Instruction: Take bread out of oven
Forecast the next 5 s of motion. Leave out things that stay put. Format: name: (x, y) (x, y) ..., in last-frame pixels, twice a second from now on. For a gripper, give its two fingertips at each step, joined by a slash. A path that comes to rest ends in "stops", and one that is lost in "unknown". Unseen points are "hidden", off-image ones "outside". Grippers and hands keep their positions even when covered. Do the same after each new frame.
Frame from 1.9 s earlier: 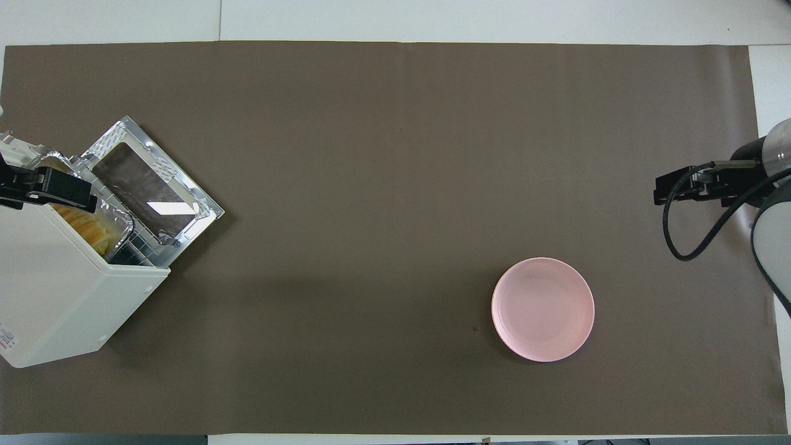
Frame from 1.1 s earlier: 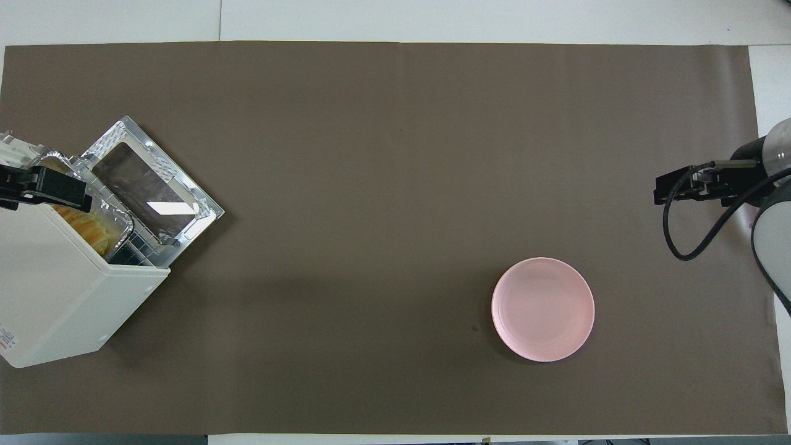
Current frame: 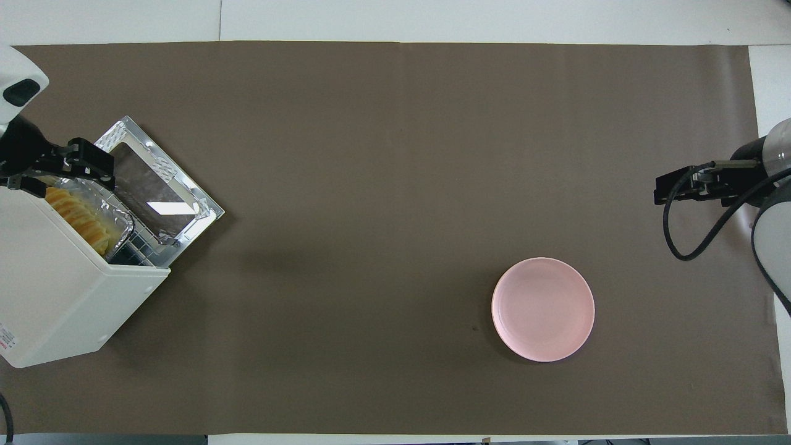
foil tray: (80, 206) (80, 206) (80, 206) (80, 206) (80, 206) (83, 204) (125, 188) (224, 190) (317, 209) (377, 217) (391, 209)
golden bread roll: (75, 218) (75, 218) (75, 218) (75, 218) (75, 218) (79, 214) (123, 190) (225, 189) (316, 208) (372, 216) (383, 209)
robot's left gripper: (108, 181)/(42, 189) (127, 152)/(68, 171) (122, 152)/(68, 172) (125, 165)/(76, 189) (127, 172)/(88, 193) (113, 190)/(106, 194) (141, 162)/(140, 162) (262, 162)/(261, 162) (346, 170)/(345, 171) (413, 201)/(412, 201) (422, 197)/(421, 197)

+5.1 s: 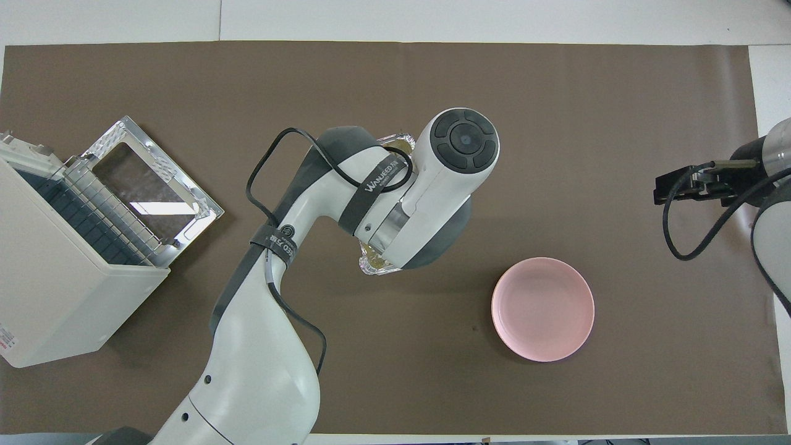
foil tray: (391, 206) (403, 219) (427, 247) (438, 254) (442, 255) (442, 255) (442, 255) (442, 255) (442, 255) (446, 252) (485, 211)
golden bread roll: (383, 206) (395, 219) (419, 247) (430, 254) (434, 255) (434, 255) (434, 255) (434, 255) (434, 255) (438, 251) (477, 210)
robot's left gripper: (423, 196)/(423, 197) (435, 216)/(434, 216) (457, 247)/(456, 246) (467, 251)/(466, 251) (476, 230)/(448, 235) (431, 153)/(380, 165) (230, 130)/(167, 131) (89, 167)/(21, 171) (94, 216)/(27, 212) (103, 224)/(35, 216) (106, 224)/(39, 215)
robot's right gripper: (721, 200)/(658, 198) (721, 200)/(658, 198) (719, 200)/(656, 198) (708, 201)/(646, 200) (709, 199)/(647, 198) (679, 196)/(619, 199) (554, 195)/(503, 207) (498, 233)/(453, 241) (497, 249)/(459, 255) (477, 254)/(475, 254) (515, 210)/(514, 210)

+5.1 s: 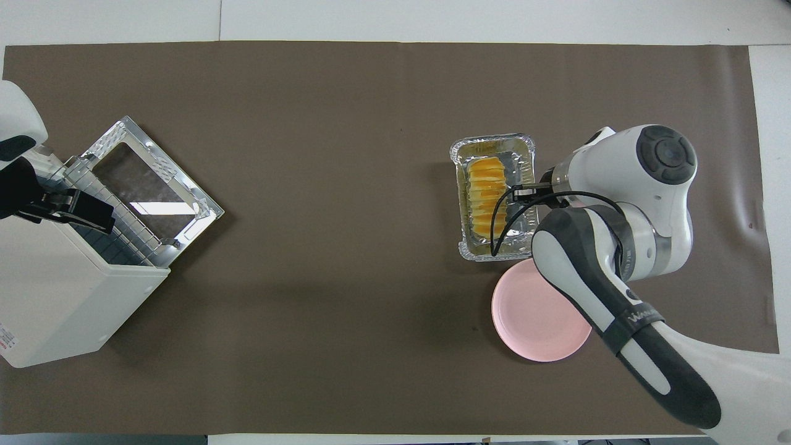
foil tray: (497, 198) (551, 187) stops
golden bread roll: (488, 198) (540, 188) (538, 189) (538, 189) (539, 189) (541, 188) (552, 179) (565, 252) (566, 316) (557, 316) (546, 316)
robot's right gripper: (529, 200)/(528, 200) (573, 195)/(573, 195) (589, 177)/(558, 177) (571, 187)/(530, 185) (560, 200)/(533, 198) (547, 198)/(544, 198) (557, 186)/(555, 186) (574, 252)/(571, 252) (575, 330)/(572, 330) (562, 324)/(559, 324) (553, 326)/(548, 327)

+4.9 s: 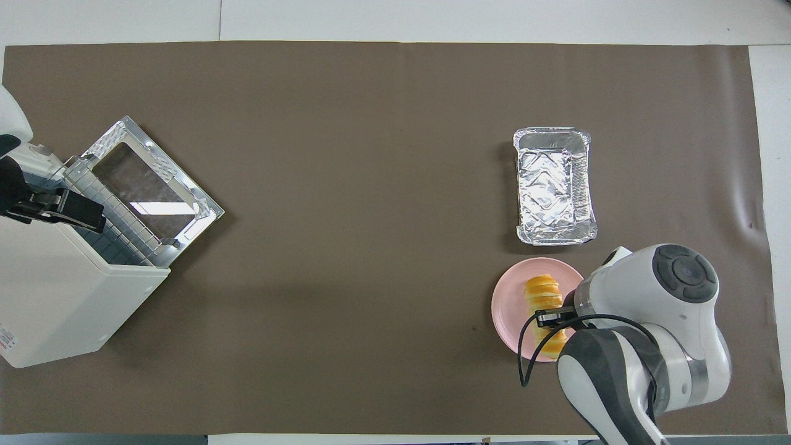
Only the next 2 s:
robot's right gripper: (552, 326)/(550, 326) (568, 316)/(537, 318) (628, 260)/(575, 259) (700, 200)/(636, 199) (718, 198)/(654, 195)

